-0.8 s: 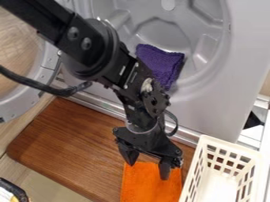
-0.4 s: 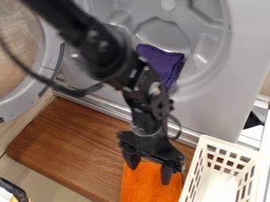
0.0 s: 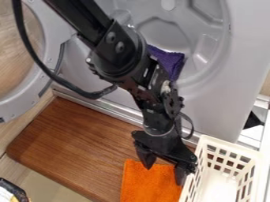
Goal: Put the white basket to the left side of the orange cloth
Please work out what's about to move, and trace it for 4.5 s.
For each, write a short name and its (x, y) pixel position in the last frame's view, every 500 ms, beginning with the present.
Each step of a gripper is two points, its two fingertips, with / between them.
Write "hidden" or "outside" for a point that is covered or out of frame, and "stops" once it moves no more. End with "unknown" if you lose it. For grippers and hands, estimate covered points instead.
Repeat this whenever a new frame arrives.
white plastic basket: (221, 181) (221, 181) (221, 181) (221, 181) (185, 170) (140, 155) (94, 141) (94, 143) (92, 145) (90, 145)
black robot gripper: (149, 170)/(180, 186) (160, 176)/(184, 188) (171, 182)/(189, 190) (182, 188)/(193, 193) (152, 174)/(160, 178) (111, 156)/(117, 159) (70, 137)/(75, 140) (68, 136)/(82, 145) (63, 135)/(87, 146) (59, 127)/(85, 140)

